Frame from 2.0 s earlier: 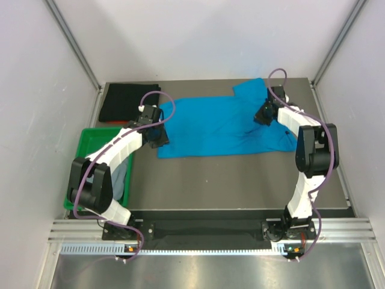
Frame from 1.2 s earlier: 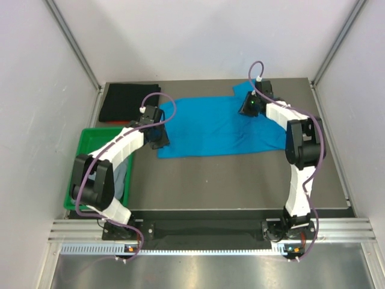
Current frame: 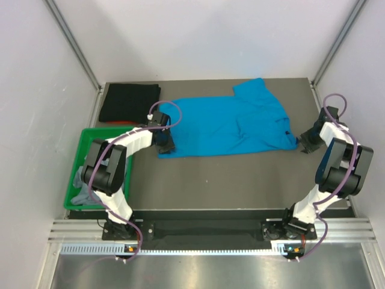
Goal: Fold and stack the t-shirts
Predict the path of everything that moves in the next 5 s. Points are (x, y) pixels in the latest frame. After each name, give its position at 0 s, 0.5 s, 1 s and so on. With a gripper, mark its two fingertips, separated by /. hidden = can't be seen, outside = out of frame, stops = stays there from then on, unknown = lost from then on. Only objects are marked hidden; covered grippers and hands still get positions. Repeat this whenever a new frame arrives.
robot's left gripper: (169, 152)/(174, 151) (166, 152)/(170, 150) (160, 152)/(164, 151) (168, 150)/(173, 149) (172, 156)/(176, 154) (171, 156)/(176, 154) (170, 156)/(175, 154) (169, 155)/(173, 153) (164, 154)/(169, 152) stops
robot's right gripper: (298, 145)/(302, 151) (298, 150)/(298, 150) (300, 154)/(301, 156) (297, 143)/(301, 147) (286, 142)/(292, 145) (288, 143)/(289, 143) (290, 140)/(290, 140) (286, 143)/(291, 145) (288, 145)/(288, 145) (290, 142)/(290, 142) (291, 142)/(292, 142)

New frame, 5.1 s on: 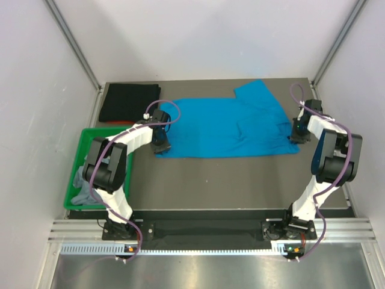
blue t-shirt: (228, 125) (228, 125) (228, 125) (228, 125) (228, 125) (228, 125) (228, 125) (231, 128) (233, 136) stops
robot's left gripper: (161, 153)/(166, 152) (162, 153)/(166, 151) (166, 144)/(172, 142) (168, 139)/(174, 138) (157, 157)/(163, 154) (157, 158)/(164, 155) (160, 157)/(160, 157) (161, 159)/(161, 159) (161, 170)/(161, 170) (154, 162)/(161, 159) (159, 106)/(165, 103)
robot's right gripper: (292, 142)/(294, 143) (289, 134)/(292, 135) (271, 122)/(277, 123) (277, 140)/(280, 141) (295, 156)/(299, 160) (294, 151)/(298, 155) (294, 150)/(296, 153) (301, 156)/(301, 156) (304, 168)/(304, 168) (303, 163)/(310, 169) (293, 107)/(300, 112)

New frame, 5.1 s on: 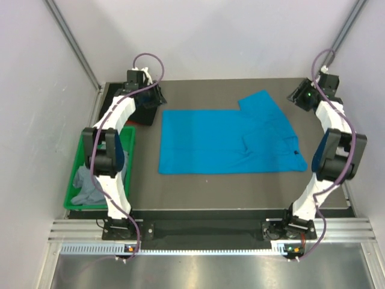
robot's left gripper: (161, 105)/(167, 103) (162, 110)/(168, 109) (161, 113)/(167, 113) (161, 112)/(168, 111) (160, 112)/(166, 112) (167, 112)/(167, 112) (169, 113)/(169, 113) (166, 117)/(166, 117) (162, 112)/(162, 112) (160, 120)/(160, 120) (157, 121)/(157, 121)
robot's right gripper: (288, 99)/(295, 104) (278, 91)/(285, 95) (266, 91)/(273, 96) (263, 90)/(268, 94) (263, 89)/(268, 92) (261, 90)/(265, 92) (264, 93)/(264, 93) (271, 96)/(271, 96) (285, 92)/(285, 92) (296, 106)/(296, 106) (297, 114)/(297, 114)

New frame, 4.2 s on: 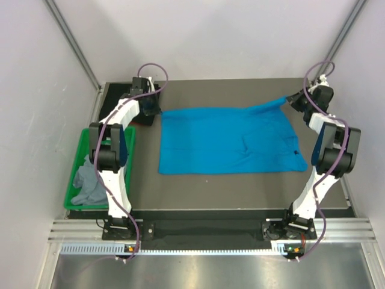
blue t-shirt: (232, 140) (232, 143) (233, 147) (233, 150) stops
robot's left gripper: (161, 113)/(161, 113) (159, 121)/(159, 121) (157, 125)/(157, 125) (157, 135)/(157, 135) (156, 142)/(158, 142) (157, 140)/(162, 139) (161, 137)/(166, 135) (164, 132)/(165, 132) (164, 129)/(164, 129) (160, 136)/(163, 135) (160, 143)/(164, 142)
robot's right gripper: (287, 98)/(287, 98) (296, 112)/(296, 112) (299, 120)/(299, 120) (299, 135)/(299, 135) (299, 144)/(299, 144) (297, 149)/(297, 149) (296, 148)/(296, 148) stops

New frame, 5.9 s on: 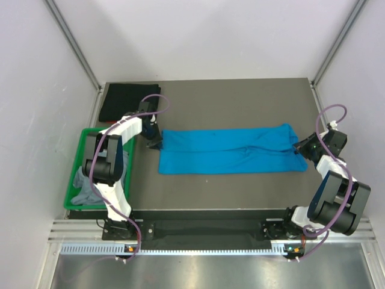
blue t-shirt: (232, 150) (232, 150) (232, 146) (232, 143) (232, 141) (232, 139) (232, 139) (232, 139) (232, 144) (232, 148) (233, 149)
robot's left gripper: (161, 149)/(162, 148) (162, 139)/(162, 139) (165, 118)/(165, 118) (165, 108)/(165, 108) (166, 108)/(166, 108) (163, 110)/(163, 110) (162, 110)/(162, 110) (160, 108)/(160, 108) (159, 122)/(159, 122) (160, 134)/(160, 134) (158, 141)/(158, 141)
robot's right gripper: (295, 145)/(295, 145) (294, 144)/(294, 144) (296, 120)/(296, 120) (289, 101)/(289, 101) (289, 101)/(289, 101) (288, 99)/(288, 99) (287, 95)/(287, 95) (289, 99)/(289, 99) (295, 117)/(295, 117) (298, 130)/(298, 130) (298, 139)/(298, 139)

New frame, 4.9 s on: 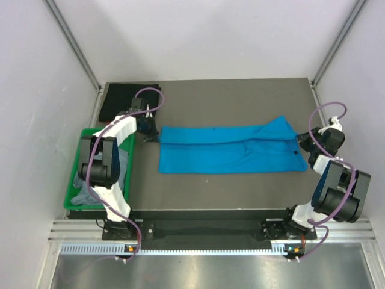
robot's left gripper: (159, 141)/(159, 141) (159, 142)/(159, 142) (159, 146)/(159, 146) (160, 134)/(165, 133) (184, 136)/(187, 135) (192, 145)/(196, 145) (192, 145)/(195, 144) stops
robot's right gripper: (298, 136)/(298, 136) (298, 140)/(298, 140) (297, 142)/(297, 142) (298, 141)/(300, 144) (289, 124)/(296, 130) (280, 119)/(288, 122) (280, 121)/(284, 122) (282, 121)/(283, 122) (284, 128)/(292, 132) (270, 130)/(279, 130) (267, 139)/(276, 137)

